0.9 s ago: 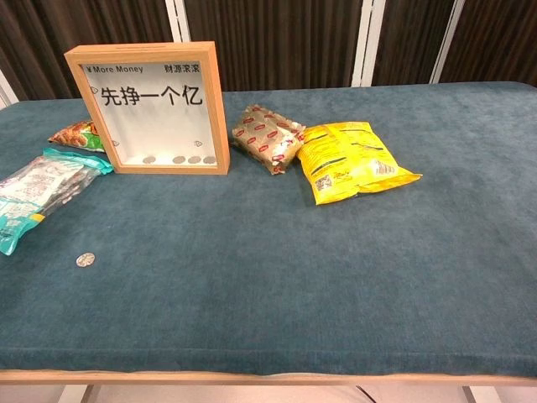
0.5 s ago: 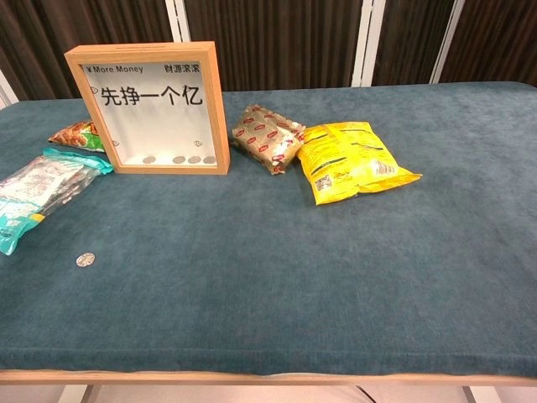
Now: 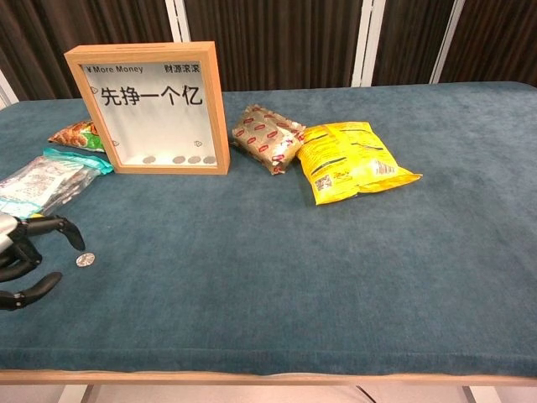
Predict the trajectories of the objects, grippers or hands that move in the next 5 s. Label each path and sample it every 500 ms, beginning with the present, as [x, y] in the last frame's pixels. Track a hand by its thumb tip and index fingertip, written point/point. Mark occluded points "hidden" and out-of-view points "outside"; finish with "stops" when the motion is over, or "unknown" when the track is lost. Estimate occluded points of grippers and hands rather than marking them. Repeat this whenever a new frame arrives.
silver coin: [86, 259] [86, 259] [86, 259] [86, 259] [85, 259] [85, 257] [77, 260] [73, 258] [69, 225] [66, 105] hidden
left hand: [60, 275]/[82, 249] [70, 275]/[88, 247] [76, 274]/[89, 250] [78, 268]/[90, 255] [79, 266]/[90, 257] [78, 267]/[91, 257] [79, 266]/[82, 260] [78, 263]/[80, 258] [74, 228]/[75, 223] [68, 103]/[68, 97] outside

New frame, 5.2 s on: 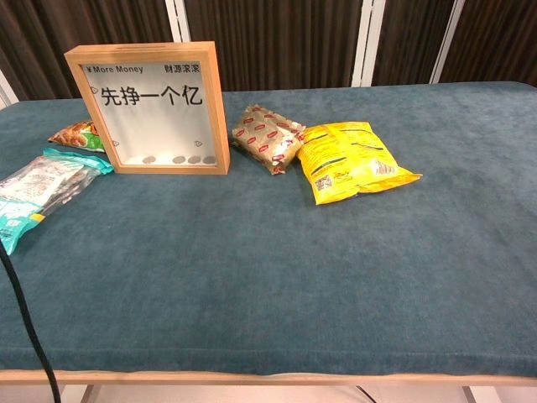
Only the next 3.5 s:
silver coin: hidden [143, 5] [148, 21] [150, 35] [148, 42] [163, 101] [178, 155] [179, 159]
left hand: outside [143, 2]/[148, 0] [150, 17]/[152, 14] [152, 30]/[154, 28] [150, 39]/[153, 36] [148, 39]/[155, 25] [132, 23]/[140, 6] outside

